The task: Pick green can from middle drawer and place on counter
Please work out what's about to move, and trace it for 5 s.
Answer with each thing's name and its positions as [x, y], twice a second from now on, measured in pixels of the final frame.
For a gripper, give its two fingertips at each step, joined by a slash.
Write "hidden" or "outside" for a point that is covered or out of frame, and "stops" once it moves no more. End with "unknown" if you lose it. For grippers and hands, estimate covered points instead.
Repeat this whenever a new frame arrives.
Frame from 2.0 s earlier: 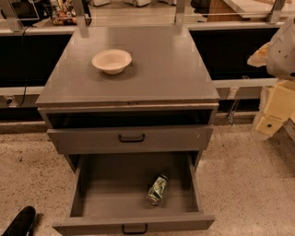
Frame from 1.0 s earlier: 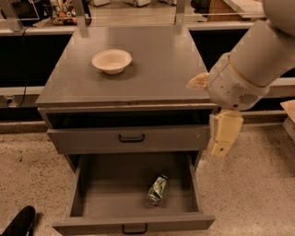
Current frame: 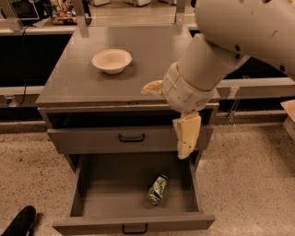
robot gripper with yellow fingers: [142, 92]/[182, 159] [131, 88]/[174, 157] [120, 96]/[170, 154] [111, 112]/[169, 156] [113, 123]/[172, 160] [117, 139]/[177, 163] [122, 155]/[183, 166] [139, 164]/[200, 173] [147, 170]/[207, 177] [146, 175]/[202, 182] [142, 180]/[193, 188]

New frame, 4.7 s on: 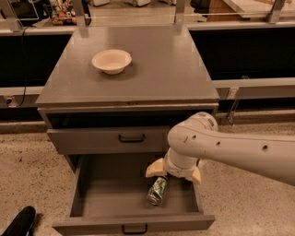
green can: [157, 189] [157, 189] [157, 189] [157, 189] [157, 189] [158, 188] [159, 183] [161, 175] [164, 168] [168, 162] [171, 159]
robot gripper with yellow fingers: [146, 177]/[200, 184] [140, 182]/[189, 190] [134, 187]/[179, 197] [136, 187]/[176, 197] [139, 188]/[174, 196] [142, 187]/[172, 194] [146, 182]/[171, 187] [150, 174]/[173, 178] [152, 165]/[176, 169] [155, 159]/[180, 162] [157, 156]/[182, 158]

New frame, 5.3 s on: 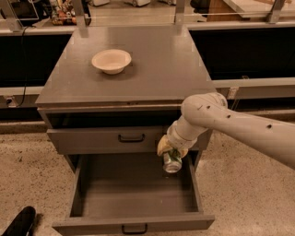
green can: [171, 158] [174, 155] [180, 142] [184, 126] [184, 111] [183, 96] [181, 87] [183, 84] [189, 76] [189, 77] [188, 78]
robot gripper with yellow fingers: [158, 155]/[183, 157] [160, 153]/[186, 155] [165, 139]/[193, 141] [169, 124]/[197, 124] [168, 110]/[197, 110] [168, 96]/[196, 96] [166, 86]/[194, 88] [168, 83]/[196, 86] [174, 73]/[201, 79] [169, 69]/[206, 81] [165, 65]/[211, 82]

